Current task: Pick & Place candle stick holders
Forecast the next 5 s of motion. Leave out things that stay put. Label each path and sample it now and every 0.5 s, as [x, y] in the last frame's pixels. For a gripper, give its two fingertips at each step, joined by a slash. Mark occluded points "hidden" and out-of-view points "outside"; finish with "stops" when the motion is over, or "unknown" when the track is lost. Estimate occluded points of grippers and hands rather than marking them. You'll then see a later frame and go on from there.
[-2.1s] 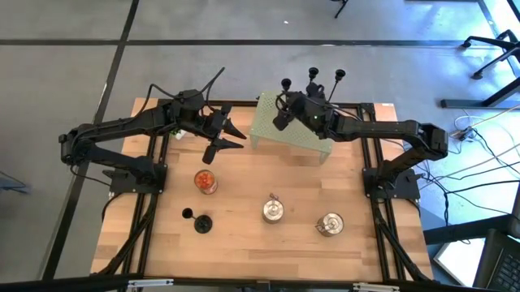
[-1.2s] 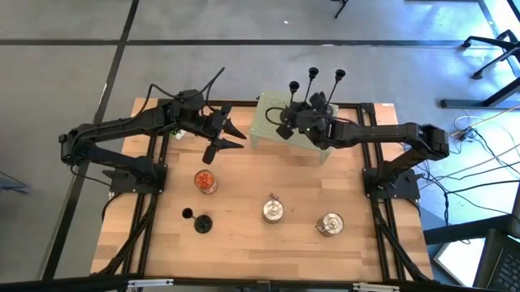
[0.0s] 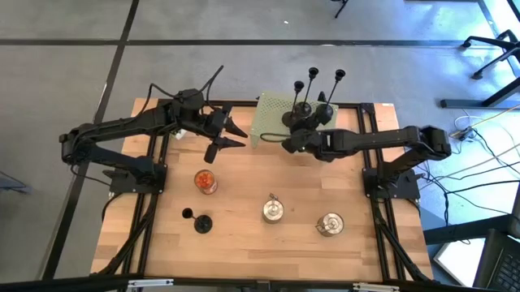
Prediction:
black candlestick holder: [293, 105] [293, 105] [293, 105] [293, 105] [289, 97] [285, 89] stops
robot's left gripper: [247, 137]/[245, 145] [268, 118]/[269, 126] [290, 105]/[292, 111] [295, 105]/[296, 111] [294, 103]/[294, 103] [287, 92]/[287, 92] [287, 90]/[287, 90] [288, 88]/[288, 88] [288, 91]/[289, 93] [287, 89]/[288, 91] [289, 86]/[290, 86]
robot's right gripper: [294, 121]/[299, 117] [306, 143]/[310, 138] [320, 147]/[324, 141] [320, 147]/[323, 141] [320, 149]/[323, 143] stops

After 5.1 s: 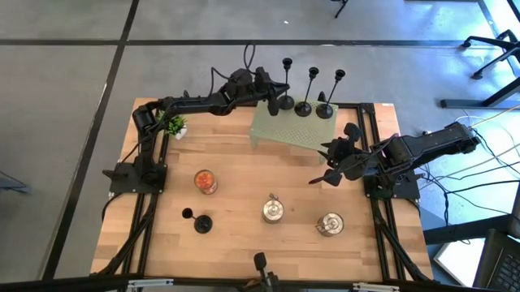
robot's left gripper: [289, 86]/[289, 87] [289, 89]/[289, 90] [292, 92]/[292, 93] [290, 89]/[290, 90] [290, 88]/[291, 92] [282, 88]/[285, 95] [243, 116]/[243, 124] [208, 165]/[206, 172] [193, 194]/[191, 201] [200, 211]/[194, 217] [201, 220]/[195, 226]
robot's right gripper: [319, 151]/[321, 145] [318, 151]/[321, 145] [317, 151]/[320, 145] [317, 151]/[320, 145] [317, 151]/[320, 145] [317, 151]/[320, 145] [317, 152]/[319, 145] [307, 152]/[310, 146] [301, 154]/[303, 148] [297, 154]/[299, 148] [296, 155]/[298, 148]

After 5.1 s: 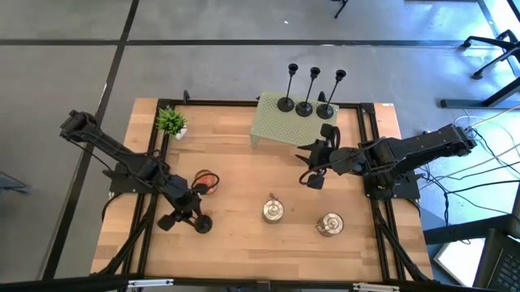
black candlestick holder: [197, 221] [199, 221] [216, 206] [244, 154] [256, 100] [261, 91] [262, 88] [262, 88] [263, 85] [266, 86] [268, 87]
robot's left gripper: [202, 221]/[196, 227] [202, 222]/[198, 227] [218, 213]/[218, 214] [247, 148]/[247, 148] [263, 95]/[263, 95] [268, 84]/[268, 84] [266, 79]/[267, 79] [266, 79]/[266, 80] [270, 81]/[271, 82] [274, 80]/[274, 80] [276, 80]/[276, 80]

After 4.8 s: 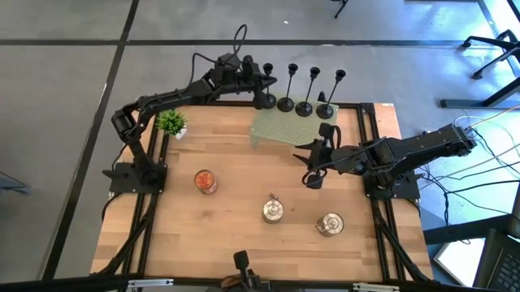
robot's left gripper: [276, 80]/[276, 80] [276, 80]/[276, 80] [277, 77]/[278, 77] [277, 77]/[277, 79] [276, 75]/[278, 81] [270, 75]/[273, 82] [247, 86]/[249, 94] [224, 134]/[224, 142] [205, 161]/[207, 168] [200, 166]/[202, 173] [200, 169]/[201, 173]

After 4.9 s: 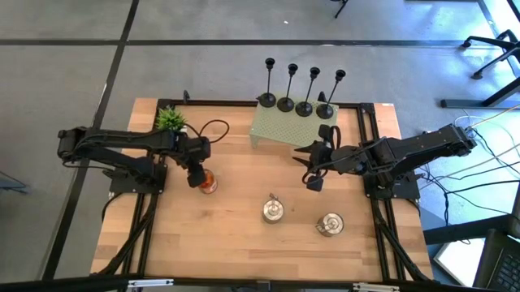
glass jar with orange contents: [206, 182] [205, 181] [218, 173] [244, 150] [260, 130] [261, 121] stops
robot's left gripper: [200, 167]/[202, 171] [200, 170]/[201, 172] [210, 166]/[210, 166] [237, 138]/[237, 139] [254, 114]/[254, 114] [254, 108]/[255, 109] [255, 106]/[257, 108] [260, 104]/[261, 107] [248, 107]/[249, 109] [249, 141]/[250, 143] [248, 151]/[248, 153]
robot's right gripper: [293, 157]/[295, 151] [293, 157]/[295, 151] [293, 157]/[294, 150] [292, 157]/[293, 150] [292, 157]/[293, 150] [292, 157]/[293, 150] [292, 157]/[293, 150] [292, 157]/[293, 150] [290, 156]/[292, 149] [282, 195]/[281, 189] [280, 225]/[278, 219]

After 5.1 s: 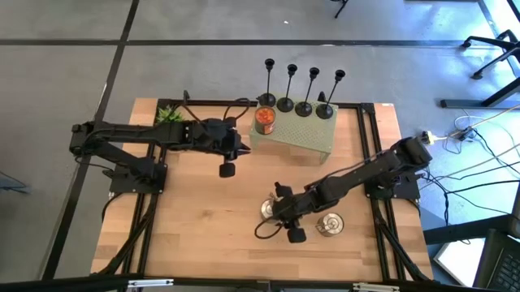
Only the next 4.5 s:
glass jar with white candle: [271, 210] [270, 209] [269, 208] [272, 205] [277, 195] [284, 164] [289, 141] [293, 128] stops
robot's left gripper: [250, 150]/[250, 152] [252, 149]/[252, 151] [251, 150]/[251, 152] [248, 149]/[248, 151] [240, 155]/[240, 157] stops
robot's right gripper: [277, 225]/[275, 219] [274, 220]/[272, 214] [274, 220]/[273, 215] [275, 215]/[275, 214] [279, 208]/[279, 207] [287, 176]/[286, 176] [291, 137]/[291, 136] [291, 131]/[292, 130] stops

